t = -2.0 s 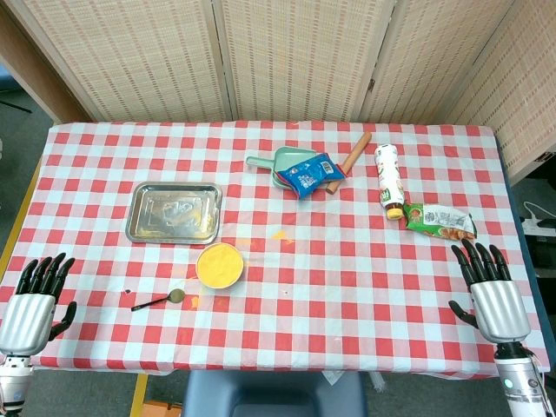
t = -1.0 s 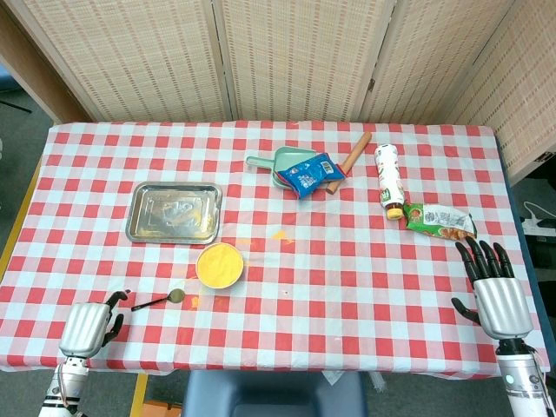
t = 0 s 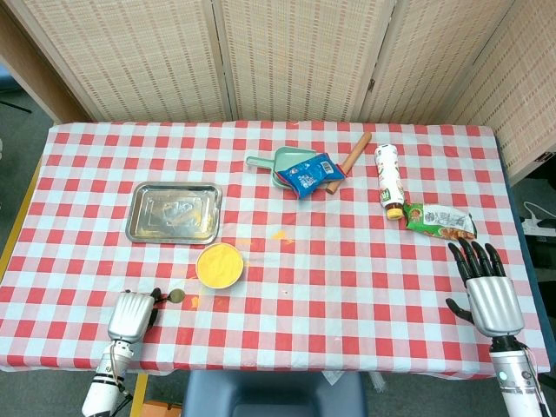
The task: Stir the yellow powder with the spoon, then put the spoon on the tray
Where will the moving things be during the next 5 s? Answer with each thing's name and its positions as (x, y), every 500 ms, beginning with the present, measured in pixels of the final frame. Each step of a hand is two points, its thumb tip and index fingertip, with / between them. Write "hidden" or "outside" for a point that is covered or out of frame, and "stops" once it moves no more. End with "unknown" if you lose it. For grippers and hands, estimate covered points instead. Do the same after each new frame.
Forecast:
small dark metal spoon: (160, 301) (160, 301) (160, 302) (161, 304) (167, 301) (178, 291) (197, 269) (202, 256) (214, 259) (210, 259) (208, 262)
left robot hand: (156, 310)/(158, 291) (161, 306)/(162, 289) (161, 305)/(162, 289) (163, 306)/(163, 291) (169, 302)/(168, 289) (179, 291)/(178, 280) (196, 270)/(196, 259) (203, 257)/(206, 245) (215, 260)/(220, 249) (214, 262)/(219, 251) (210, 263)/(219, 247)

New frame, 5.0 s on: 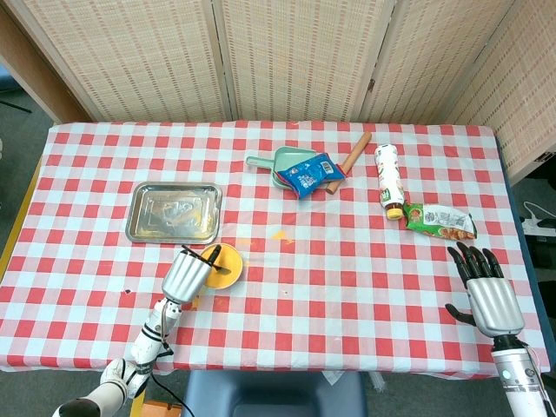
left robot hand: (210, 263)/(219, 247) (208, 265)/(223, 241) (199, 268)/(213, 242) (189, 265)/(193, 248) (182, 257)/(189, 241) (188, 249)/(194, 235) (184, 249)/(188, 240) (183, 248)/(185, 241) (183, 248)/(185, 242) stops

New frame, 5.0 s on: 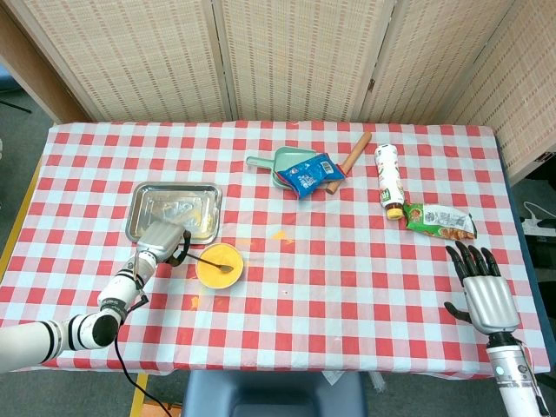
small dark metal spoon: (208, 262) (215, 269) (212, 269) (200, 267) (199, 269) (200, 260) (203, 258) (206, 267) (201, 268) (200, 255) (204, 247)
left robot hand: (186, 252)/(188, 244) (190, 260)/(191, 252) (185, 261)/(187, 253) (174, 259)/(176, 251) (174, 261)/(178, 249) (177, 249)/(182, 235) (179, 248)/(182, 235) (181, 257)/(183, 246) (176, 258)/(180, 247) (176, 244)/(179, 231) (178, 239)/(180, 229)

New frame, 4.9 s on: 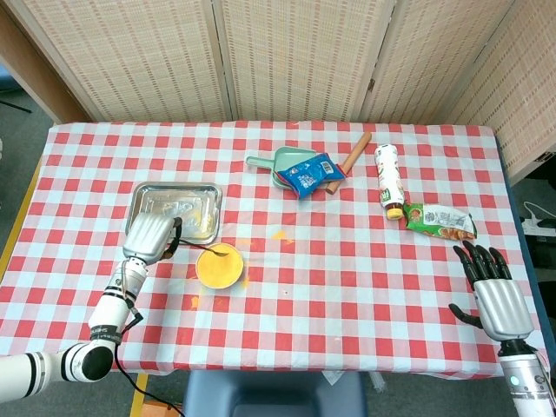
small dark metal spoon: (204, 248) (206, 245) (207, 255) (210, 258) (210, 251) (209, 253) (207, 267) (202, 272) (199, 264) (203, 257) (207, 257)
left robot hand: (178, 240)/(180, 229) (180, 238)/(181, 228) (181, 249)/(182, 239) (183, 250)/(185, 240) (183, 244)/(185, 233) (183, 248)/(186, 237) (182, 260)/(183, 250) (176, 263)/(179, 253) (175, 253)/(178, 241) (179, 245)/(181, 235) (181, 247)/(182, 238)

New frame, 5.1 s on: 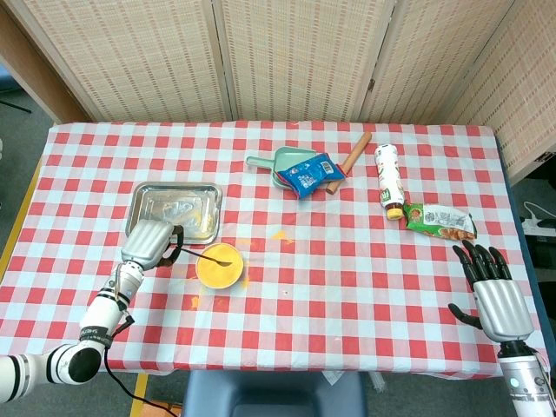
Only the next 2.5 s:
small dark metal spoon: (208, 257) (197, 238) (180, 211) (183, 214) stops
left robot hand: (181, 248)/(182, 239) (169, 233)/(169, 225) (154, 210)/(153, 203) (160, 214)/(160, 201) (153, 230)/(153, 194) (106, 281)/(103, 237)
right robot hand: (449, 305)/(453, 247) (450, 306)/(453, 248) (453, 302)/(459, 244) (455, 302)/(461, 243) (455, 305)/(460, 246) (459, 307)/(465, 248)

